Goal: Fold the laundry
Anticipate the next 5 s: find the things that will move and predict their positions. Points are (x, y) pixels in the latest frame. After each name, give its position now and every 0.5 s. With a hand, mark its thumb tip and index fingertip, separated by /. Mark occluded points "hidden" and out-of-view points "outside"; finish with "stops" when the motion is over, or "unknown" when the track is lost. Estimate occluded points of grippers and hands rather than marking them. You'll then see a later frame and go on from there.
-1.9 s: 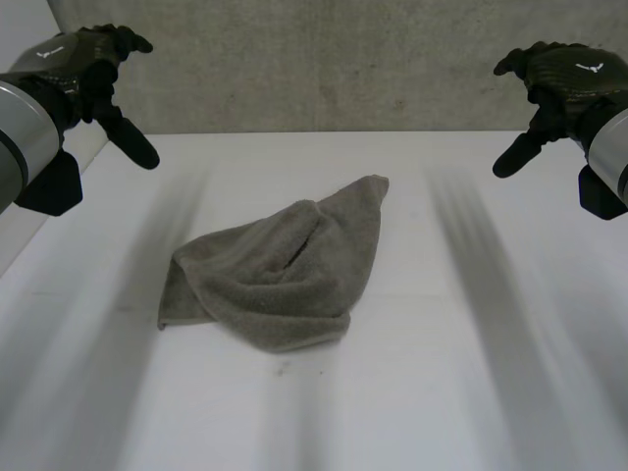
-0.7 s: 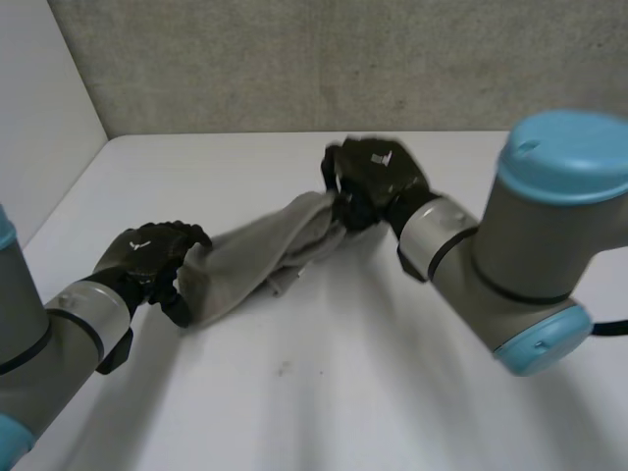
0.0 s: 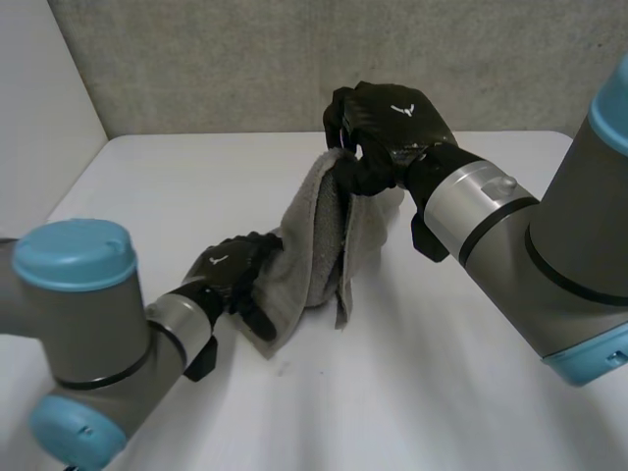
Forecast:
gray towel: (306, 250) (326, 253) (328, 231) (349, 81) (330, 234) (309, 207) (288, 184) (265, 167) (292, 249) (302, 277) (293, 253)
left robot hand: (270, 336)/(280, 244) (254, 258)/(265, 220) (228, 253)/(245, 222) (199, 79)/(214, 57) (217, 246)/(232, 220) (250, 95)/(265, 82) (257, 3)/(273, 0) (226, 0)/(245, 0) (207, 174)/(221, 158) (180, 228)/(191, 202) (146, 208)/(157, 181)
right robot hand: (339, 174)/(335, 150) (420, 191)/(406, 169) (416, 236)/(396, 217) (442, 65)/(429, 53) (393, 294)/(374, 265) (369, 332)/(358, 268) (350, 326)/(343, 258) (339, 257)/(332, 231) (403, 302)/(375, 254) (389, 319)/(360, 256) (407, 217)/(393, 172)

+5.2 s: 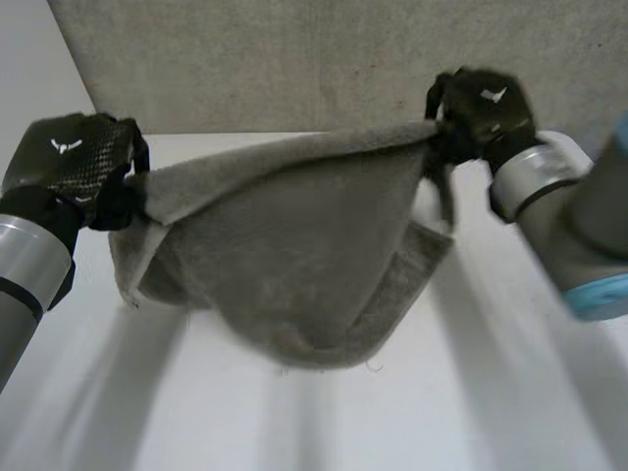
gray towel: (286, 238) (308, 247) (319, 251) (324, 253) (329, 254) (331, 256) (331, 258) (333, 259) (332, 257) (344, 264) (349, 266)
left robot hand: (133, 202)/(143, 176) (180, 191)/(190, 171) (190, 216)/(205, 185) (177, 265)/(198, 213) (163, 315)/(191, 241) (163, 325)/(190, 262) (171, 309)/(191, 278) (178, 315)/(199, 282) (161, 287)/(174, 270) (169, 323)/(195, 265) (198, 335)/(223, 290)
right robot hand: (437, 149)/(431, 120) (453, 165)/(443, 141) (457, 196)/(445, 174) (455, 238)/(440, 215) (452, 279)/(436, 256) (451, 298)/(434, 275) (451, 302)/(434, 279) (451, 307)/(433, 284) (455, 295)/(439, 272) (475, 268)/(454, 246) (471, 282)/(451, 261)

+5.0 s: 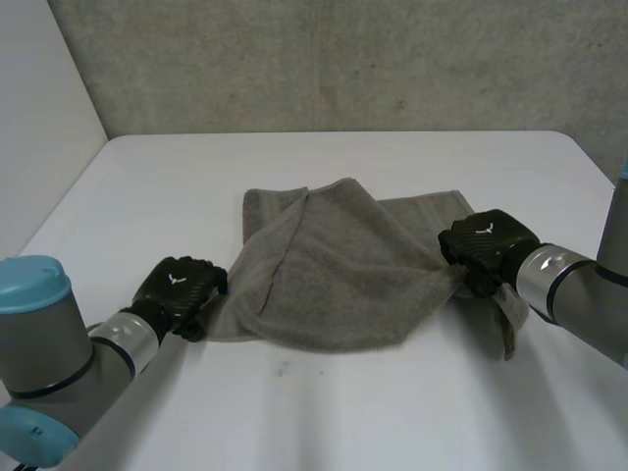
gray towel: (349, 266) (350, 267) (351, 267) (352, 267) (353, 267) (355, 266) (343, 212) (331, 158) (326, 178) (323, 216) (320, 242)
left robot hand: (198, 335)/(223, 290) (197, 329)/(221, 288) (194, 335)/(220, 293) (193, 334)/(220, 288) (201, 316)/(222, 287) (202, 310)/(222, 290) (176, 196)/(191, 177) (150, 82)/(160, 64) (128, 120)/(135, 103) (106, 197)/(111, 180) (96, 246)/(100, 229)
right robot hand: (471, 282)/(451, 261) (467, 289)/(448, 269) (465, 295)/(446, 274) (461, 300)/(440, 278) (458, 307)/(435, 283) (457, 308)/(434, 284) (463, 203)/(445, 179) (470, 98)/(457, 75) (474, 154)/(460, 116) (478, 250)/(461, 194) (477, 322)/(459, 265)

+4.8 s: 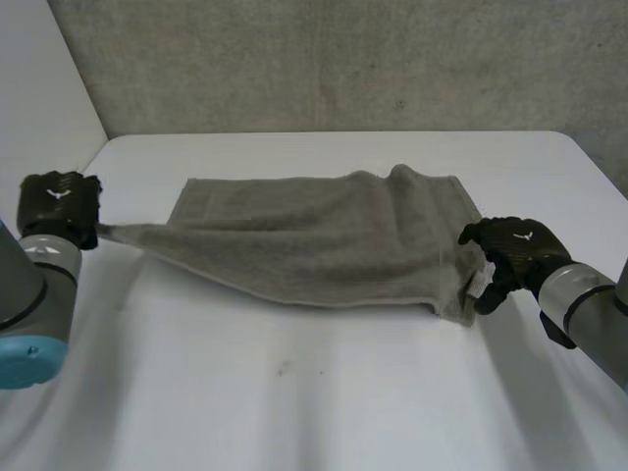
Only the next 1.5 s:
left robot hand: (93, 242)/(97, 226) (100, 250)/(105, 234) (102, 253)/(107, 235) (103, 255)/(108, 237)
right robot hand: (481, 308)/(462, 240) (472, 342)/(453, 301) (465, 333)/(450, 297) (462, 309)/(450, 284)

